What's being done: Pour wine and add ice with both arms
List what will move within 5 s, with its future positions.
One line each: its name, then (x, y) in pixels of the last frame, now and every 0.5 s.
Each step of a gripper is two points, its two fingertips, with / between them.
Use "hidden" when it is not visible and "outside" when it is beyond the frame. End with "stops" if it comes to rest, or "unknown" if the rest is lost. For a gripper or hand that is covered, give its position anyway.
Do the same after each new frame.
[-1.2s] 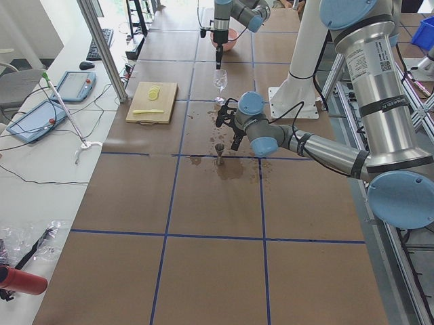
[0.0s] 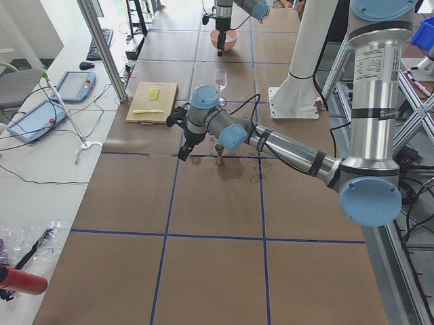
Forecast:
robot's left gripper: (184, 160)/(196, 145) (165, 170)/(179, 155) (162, 173)/(177, 158) (163, 179)/(177, 163) (165, 186)/(178, 169) (171, 190)/(184, 173) (178, 201)/(188, 181) (176, 224)/(184, 202) (177, 237)/(184, 213) (182, 241)/(188, 216) (183, 240)/(188, 215)
robot's right gripper: (219, 57)/(221, 52) (215, 44)/(217, 36) (208, 25)/(206, 15) (202, 7)/(201, 0) (206, 7)/(206, 2) (213, 9)/(212, 4) stops

